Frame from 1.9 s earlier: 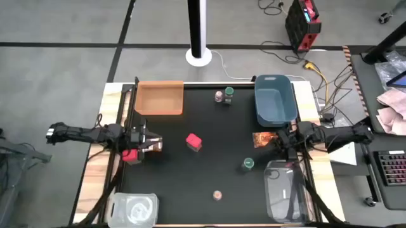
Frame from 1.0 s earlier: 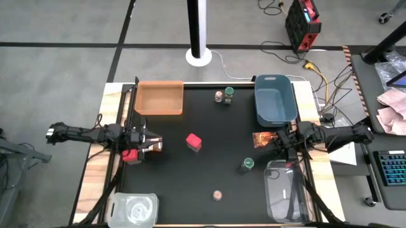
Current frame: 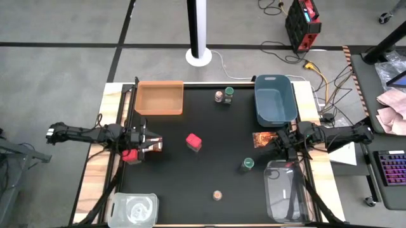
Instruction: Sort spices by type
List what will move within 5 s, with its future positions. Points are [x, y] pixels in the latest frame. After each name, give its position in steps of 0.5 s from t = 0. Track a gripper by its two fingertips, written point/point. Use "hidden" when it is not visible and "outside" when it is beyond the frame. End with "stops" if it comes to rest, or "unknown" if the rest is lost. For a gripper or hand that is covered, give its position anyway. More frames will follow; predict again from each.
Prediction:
left gripper: [162, 137]/[161, 141] [162, 137]/[161, 141] [162, 137]/[161, 141] [161, 135]/[160, 139] [159, 132]/[158, 136] [157, 129]/[156, 133] [155, 128]/[154, 132] stops
right gripper: [256, 156]/[258, 159] [256, 156]/[258, 159] [256, 156]/[258, 159] [256, 156]/[258, 159] [256, 156]/[258, 159] [256, 156]/[258, 159] [256, 154]/[258, 158] [256, 153]/[257, 156] [256, 150]/[257, 153] [268, 152]/[269, 155] [269, 145]/[270, 148]

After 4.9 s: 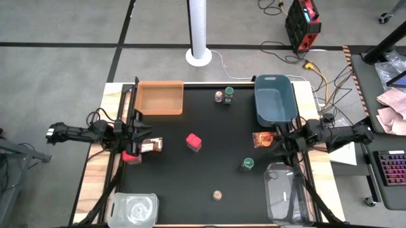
green-capped spice jar: [247, 165] [247, 165] [247, 165] [247, 165] [247, 165] [247, 165] [247, 165] hidden hidden hidden [255, 163]
left gripper: [153, 127]/[152, 131] [153, 126]/[152, 130] [153, 124]/[152, 128] [153, 118]/[154, 122] [154, 117]/[155, 121] [155, 118]/[156, 121] [156, 118]/[156, 122] [156, 118]/[157, 122] [156, 118]/[157, 122] [156, 118]/[157, 122] [152, 115]/[153, 120]
right gripper: [270, 151]/[271, 155] [262, 120]/[262, 124] [251, 117]/[250, 121] [245, 116]/[244, 121] [243, 127]/[245, 135] [242, 142]/[247, 154] [241, 150]/[248, 164] [241, 155]/[250, 167] [242, 158]/[251, 168] [244, 158]/[251, 167] [251, 158]/[259, 165]

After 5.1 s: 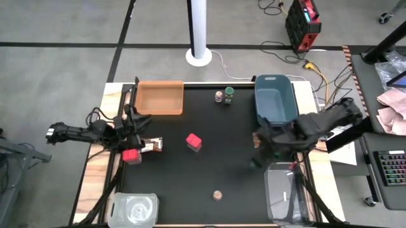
right gripper: [253, 158]/[261, 165] [271, 170]/[280, 175] [281, 179]/[290, 183] [279, 181]/[289, 185] [279, 181]/[288, 184] [279, 180]/[288, 184] [278, 180]/[288, 183] [277, 178]/[287, 182] [276, 176]/[285, 180] stops

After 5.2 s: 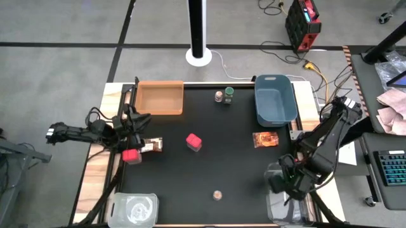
left gripper: [151, 113]/[152, 118] [151, 113]/[152, 118] [151, 113]/[152, 118] [151, 113]/[152, 118] [151, 113]/[152, 118] [151, 113]/[152, 118] [151, 113]/[152, 118] [151, 113]/[152, 118] [151, 114]/[152, 118] [152, 120]/[152, 124] [163, 124]/[160, 130]
right gripper: [274, 175]/[289, 181] [273, 177]/[289, 183] [272, 175]/[288, 182] [273, 173]/[287, 179] [275, 171]/[285, 177] [274, 169]/[285, 176] [273, 168]/[286, 177] [271, 168]/[285, 178] [251, 151]/[261, 164] [230, 143]/[232, 151] [235, 139]/[236, 144]

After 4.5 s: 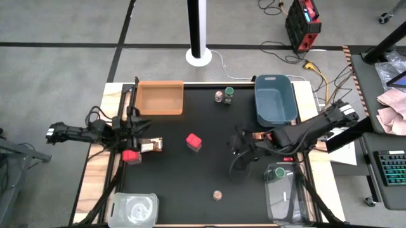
red-lidded square spice jar: [193, 142] [193, 142] [193, 142] [193, 142] [193, 142] [193, 142] [187, 129] [179, 112] [171, 96] [154, 87] [149, 90]
left gripper: [152, 120]/[152, 124] [163, 124]/[160, 130] [175, 128]/[168, 135] [189, 131]/[179, 143] [195, 134]/[182, 148] [199, 135]/[185, 148] [192, 123]/[180, 134] [184, 107]/[174, 117] [175, 92]/[167, 100] [159, 86]/[148, 89] [155, 88]/[143, 90]
right gripper: [230, 143]/[232, 151] [235, 139]/[236, 144] [239, 134]/[240, 137] stops

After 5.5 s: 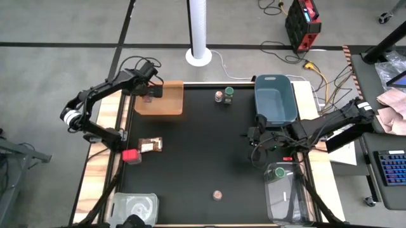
left gripper: [154, 92]/[142, 94] [154, 94]/[143, 95] [155, 96]/[144, 97] [155, 97]/[144, 98] [156, 99]/[141, 99] [158, 97]/[139, 96] [160, 94]/[143, 95] [166, 99]/[152, 105] [172, 113]/[161, 123] [173, 127]/[161, 138] [171, 141]/[157, 152]
right gripper: [240, 134]/[240, 137] [240, 134]/[240, 137] [240, 134]/[240, 137] [240, 134]/[240, 137] [240, 134]/[240, 137] [240, 134]/[240, 137] [239, 134]/[240, 137] [238, 134]/[238, 136] [237, 133]/[238, 136] [237, 128]/[238, 131] [235, 125]/[236, 129]

